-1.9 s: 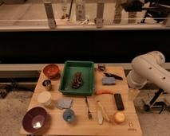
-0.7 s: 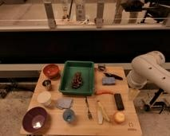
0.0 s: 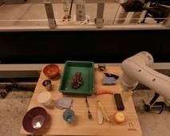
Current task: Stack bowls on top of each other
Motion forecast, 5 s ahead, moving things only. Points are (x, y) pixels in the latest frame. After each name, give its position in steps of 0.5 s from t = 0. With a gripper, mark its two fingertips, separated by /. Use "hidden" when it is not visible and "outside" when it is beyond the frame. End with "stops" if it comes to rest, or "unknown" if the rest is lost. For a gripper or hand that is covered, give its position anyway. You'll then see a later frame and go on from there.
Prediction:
robot's right gripper: (126, 98)/(120, 79) (121, 99)/(113, 80) (115, 100)/(106, 81) (109, 100)/(98, 82) (101, 100)/(90, 83) (97, 100)/(84, 84) (91, 100)/(78, 85) (86, 99)/(71, 86) (82, 99)/(67, 87) (79, 99)/(64, 87) (77, 98)/(61, 87)

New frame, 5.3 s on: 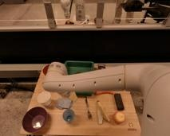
robot's right gripper: (76, 98)/(60, 87) (73, 98)/(56, 88) (70, 98)/(53, 89) (67, 98)/(49, 90) (64, 98)/(46, 91) (62, 99)/(44, 92) (61, 100)/(42, 95) (59, 102)/(40, 98) (59, 104)/(39, 101) (58, 106)/(38, 103) (58, 109)/(38, 106)

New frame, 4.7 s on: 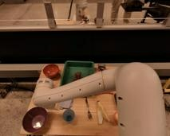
robot's right gripper: (58, 107)/(38, 104) (57, 110)/(37, 107) (57, 112)/(37, 109) (56, 112)/(36, 109) (56, 113)/(36, 110) (55, 114)/(35, 111) (55, 115)/(35, 112) (55, 116)/(35, 113) (55, 118)/(35, 114) (51, 118)/(39, 116) (46, 117)/(45, 117)

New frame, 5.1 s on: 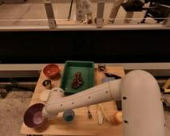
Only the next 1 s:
purple bowl: (36, 116) (40, 110) (43, 104)
white cup: (47, 98) (50, 95) (53, 92)
robot's right gripper: (46, 117)/(45, 117) (49, 112)/(48, 112) (53, 106)/(52, 106)

